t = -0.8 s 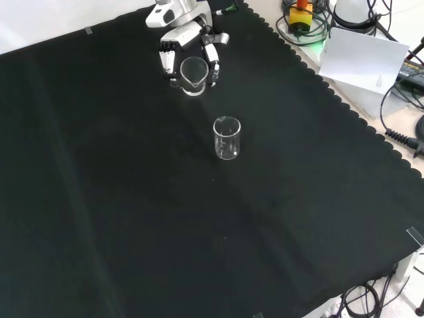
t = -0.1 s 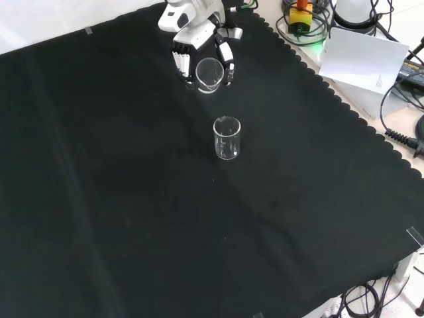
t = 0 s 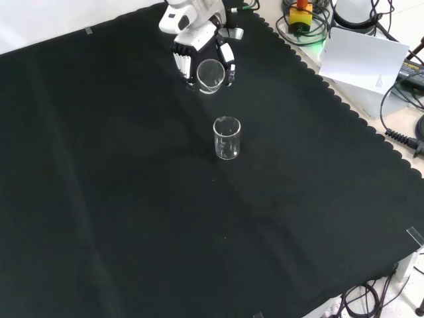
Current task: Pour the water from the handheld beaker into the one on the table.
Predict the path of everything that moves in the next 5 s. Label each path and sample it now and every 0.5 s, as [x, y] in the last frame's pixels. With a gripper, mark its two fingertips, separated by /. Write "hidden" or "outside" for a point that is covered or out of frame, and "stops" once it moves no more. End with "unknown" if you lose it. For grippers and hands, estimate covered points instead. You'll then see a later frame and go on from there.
clear glass beaker: [210, 77] [214, 85] [217, 91] [219, 95] [221, 98] [222, 100] [223, 100] [224, 101] [225, 102] stops
robot gripper: [192, 87]/[229, 83] [195, 93]/[232, 89] [199, 100]/[236, 94] [201, 104]/[238, 95] [203, 108]/[240, 96] [205, 110]/[242, 96] [205, 111]/[242, 96] [206, 112]/[244, 97] [207, 114]/[245, 98] [208, 115]/[246, 99] [209, 116]/[247, 101]

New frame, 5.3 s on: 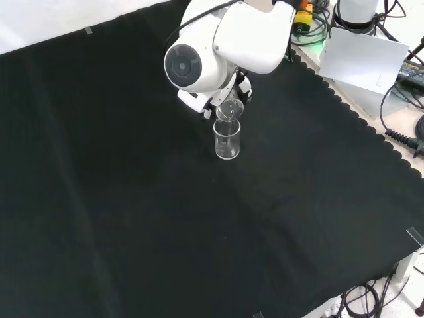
clear glass beaker: [229, 104] [229, 104] [229, 104] [229, 103] [229, 103] [228, 103] [228, 102] [227, 102] [231, 107] [240, 119] [240, 118]
robot gripper: [210, 117]/[248, 101] [210, 118]/[248, 101] [210, 118]/[248, 101] [209, 118]/[248, 101] [209, 118]/[248, 101] [208, 117]/[248, 101] [208, 116]/[247, 100] [207, 116]/[246, 100] [210, 120]/[249, 105] [220, 131]/[259, 117] [221, 131]/[260, 114]

